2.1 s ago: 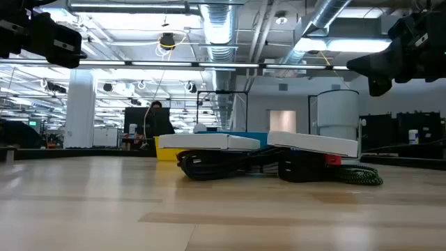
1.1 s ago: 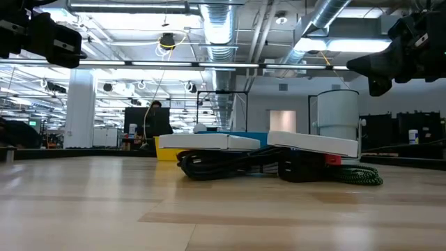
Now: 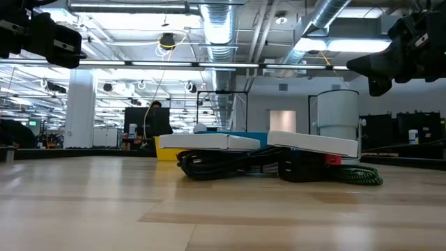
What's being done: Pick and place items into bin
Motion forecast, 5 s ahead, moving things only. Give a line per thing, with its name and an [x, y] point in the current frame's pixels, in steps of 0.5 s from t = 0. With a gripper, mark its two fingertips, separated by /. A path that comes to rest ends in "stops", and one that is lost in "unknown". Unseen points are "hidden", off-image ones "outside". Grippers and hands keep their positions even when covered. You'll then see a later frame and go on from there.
robot's right gripper: [347, 66]/[347, 66] [347, 63]/[347, 63] [348, 35]/[348, 35] outside [345, 18]/[337, 20] [341, 58]/[332, 70] [361, 84]/[356, 104] [352, 90]/[351, 108] [362, 111]/[365, 133] [353, 107]/[359, 137] [351, 119]/[359, 150]

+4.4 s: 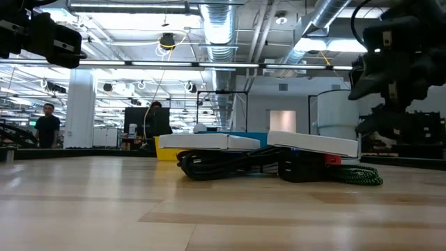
robot's right gripper: [350, 100]/[356, 131] [352, 114]/[359, 146] [344, 130]/[354, 158] [339, 126]/[348, 154] [333, 127]/[344, 154] [331, 124]/[342, 152] [330, 124]/[341, 152] [330, 125]/[341, 153] [319, 126]/[329, 156] [322, 132]/[331, 157] [323, 135]/[329, 151]

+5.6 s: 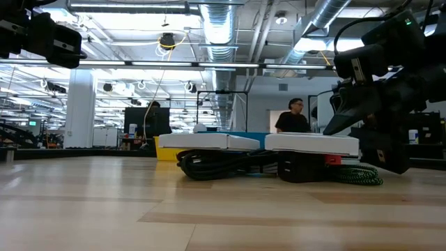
white box with green side: [312, 144] [313, 142] [314, 140] [317, 137] [307, 96] [302, 94] [297, 91] [293, 89] [302, 105] [309, 115] [315, 119]
robot's right gripper: [325, 135]/[330, 149] [326, 134]/[329, 146] [326, 126]/[329, 137] [328, 117]/[330, 126] [323, 84]/[324, 93] [306, 56]/[306, 64] [305, 66]/[306, 71] [313, 78]/[315, 81] [319, 91]/[321, 93] [324, 97]/[327, 99] [327, 101]/[331, 102]

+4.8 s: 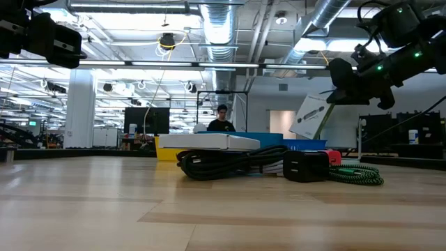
white box with green side: [312, 116] [320, 124] [327, 131] [332, 136] stops
blue plastic basket: [296, 151] [304, 151] [311, 151] [316, 151] stops
robot's left gripper: [45, 18]/[12, 3] [45, 18]/[12, 3] [45, 18]/[12, 3] [45, 18]/[12, 3] [45, 18]/[12, 3] [45, 18]/[12, 3] [69, 29]/[45, 22] outside outside [107, 14]/[98, 0] [117, 73]/[109, 68]
robot's right gripper: [327, 101]/[331, 102] [327, 101]/[330, 103] [326, 101]/[331, 103] [326, 100]/[331, 102] [306, 54]/[305, 60] [330, 31]/[322, 39] [336, 26]/[327, 35] [328, 33]/[321, 39] [329, 36]/[322, 41] [325, 39]/[319, 44] [323, 42]/[318, 47]

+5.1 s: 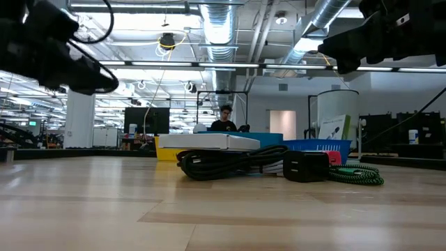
robot's left gripper: [117, 83]/[109, 80] [112, 125]/[103, 129] [124, 147]/[111, 158] [135, 158]/[120, 172] [139, 150]/[124, 165] [141, 137]/[122, 158] [146, 126]/[126, 149] [145, 126]/[124, 149] [169, 130]/[151, 155] [167, 132]/[149, 158] [171, 135]/[152, 161]

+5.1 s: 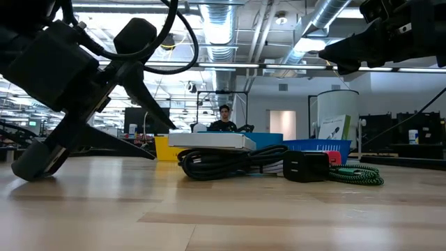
flat white box: [212, 142] [212, 142] [212, 142] [212, 142] [212, 142] [212, 142] [211, 141] [211, 141] [210, 140] [206, 139] [203, 139]
robot's left gripper: [171, 135]/[153, 160] [174, 133]/[157, 158] [181, 136]/[163, 160] [185, 140]/[167, 163] [187, 139]/[169, 162] [189, 141]/[171, 164] [189, 142]/[173, 162] [187, 142]/[176, 157] [182, 138]/[174, 150] [178, 134]/[171, 145] [173, 128]/[168, 136]

